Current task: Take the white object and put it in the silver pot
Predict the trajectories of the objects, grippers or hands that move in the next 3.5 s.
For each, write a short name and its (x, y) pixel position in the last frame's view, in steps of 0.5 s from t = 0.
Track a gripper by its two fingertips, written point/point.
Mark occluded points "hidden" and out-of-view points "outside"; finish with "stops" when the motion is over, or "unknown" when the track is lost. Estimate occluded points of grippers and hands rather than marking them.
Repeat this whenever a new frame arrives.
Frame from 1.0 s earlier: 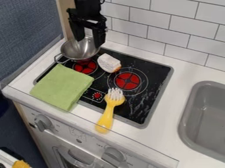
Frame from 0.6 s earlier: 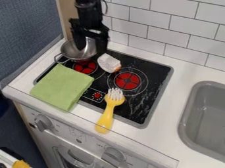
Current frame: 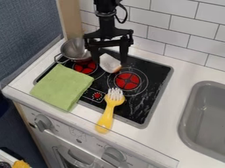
white and orange toy sushi: (109, 63) (110, 62) (105, 66) (112, 60) (97, 42) (81, 28) (76, 39) (75, 49)
black robot gripper: (97, 64)/(123, 63) (99, 67)/(119, 60) (101, 76)/(118, 68) (104, 69)/(120, 66) (91, 48)/(105, 50) (76, 31)/(88, 37) (71, 42)/(83, 48) (69, 51)/(82, 57)

